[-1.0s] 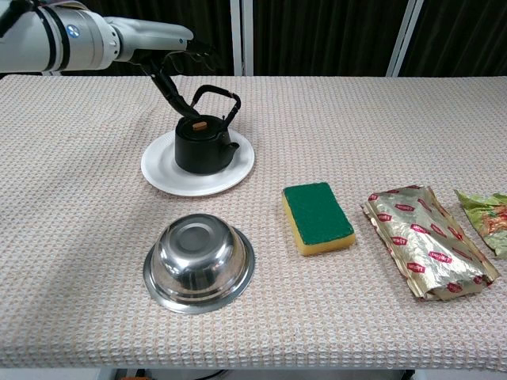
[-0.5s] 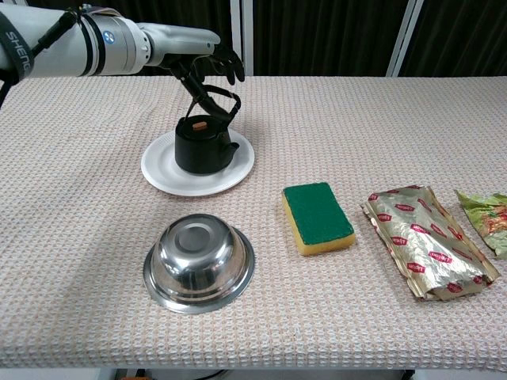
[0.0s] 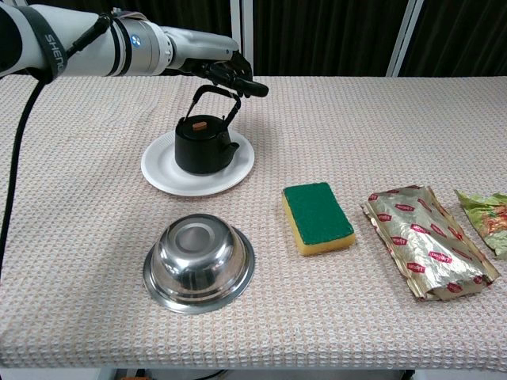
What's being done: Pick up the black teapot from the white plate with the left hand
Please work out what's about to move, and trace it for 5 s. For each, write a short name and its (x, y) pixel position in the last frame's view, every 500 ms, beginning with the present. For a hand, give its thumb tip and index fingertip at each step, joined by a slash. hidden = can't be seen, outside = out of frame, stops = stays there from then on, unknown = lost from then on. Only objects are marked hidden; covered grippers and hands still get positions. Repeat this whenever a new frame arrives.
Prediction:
black teapot: (206, 139) (206, 139) (204, 138) (202, 139) (200, 139) (192, 134) (177, 122) (177, 91) (159, 89) stops
robot hand: (265, 91)/(247, 95) (271, 102)/(241, 111) (262, 97)/(221, 105) (251, 97)/(208, 104) (247, 99)/(198, 104) (239, 93)/(187, 96) (234, 63)/(176, 79) (225, 17)/(166, 44) (210, 47)/(154, 42) (207, 38)/(151, 39) (204, 27)/(150, 39)

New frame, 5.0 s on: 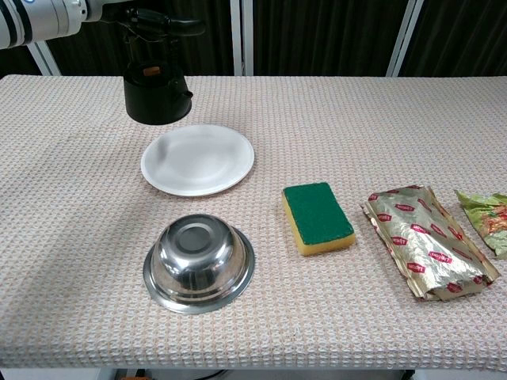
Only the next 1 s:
robot hand: (204, 27)/(150, 39) (198, 45)/(148, 42) (189, 54)/(146, 41)

